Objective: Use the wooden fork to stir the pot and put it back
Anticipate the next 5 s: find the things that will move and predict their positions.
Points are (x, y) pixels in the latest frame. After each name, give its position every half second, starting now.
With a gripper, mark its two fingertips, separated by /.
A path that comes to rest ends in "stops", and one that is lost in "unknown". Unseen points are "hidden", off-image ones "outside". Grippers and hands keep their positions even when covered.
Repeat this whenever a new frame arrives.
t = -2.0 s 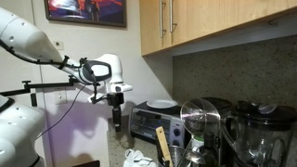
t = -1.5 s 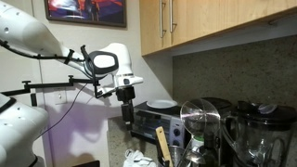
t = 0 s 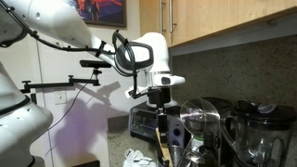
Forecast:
wooden fork: (169, 165) (170, 165) (174, 162) (178, 151) (180, 136) (183, 122) (201, 154) (206, 165) (206, 165) (205, 165) (194, 165)
gripper: (164, 142)/(162, 135) (165, 140)/(165, 138) (168, 135)/(168, 134) (172, 108)/(172, 106) (172, 81)/(172, 81) (177, 76)/(177, 76) (199, 121)/(199, 119) (202, 151)/(202, 149) (206, 157)/(206, 154) (206, 151)/(206, 149) (188, 149)/(188, 147)

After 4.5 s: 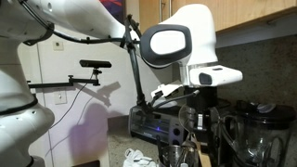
wooden fork: (206, 165) (194, 165) (194, 165) (194, 165) (192, 165) (189, 165) (194, 165) (196, 165) (195, 165) (193, 142) (176, 104)
gripper: (206, 152)/(207, 149) (189, 149)/(189, 147) (188, 151)/(188, 149) (189, 152)/(189, 150) (187, 153)/(187, 151) (179, 149)/(180, 146) (188, 152)/(188, 150) (189, 152)/(189, 150) (185, 146)/(185, 143) (177, 114)/(177, 112) (157, 71)/(157, 71)

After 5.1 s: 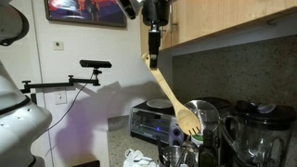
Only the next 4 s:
wooden fork: (173, 98) (165, 104) (162, 119) (163, 135) (167, 147) (171, 159) (172, 163) stops
gripper: (154, 67)/(154, 67) (148, 67)/(149, 67) (148, 88)/(148, 87) (153, 106)/(154, 105) (151, 122)/(152, 120) (153, 137)/(154, 135) (156, 145)/(159, 133) (164, 115)/(164, 103) (159, 78)/(156, 73)

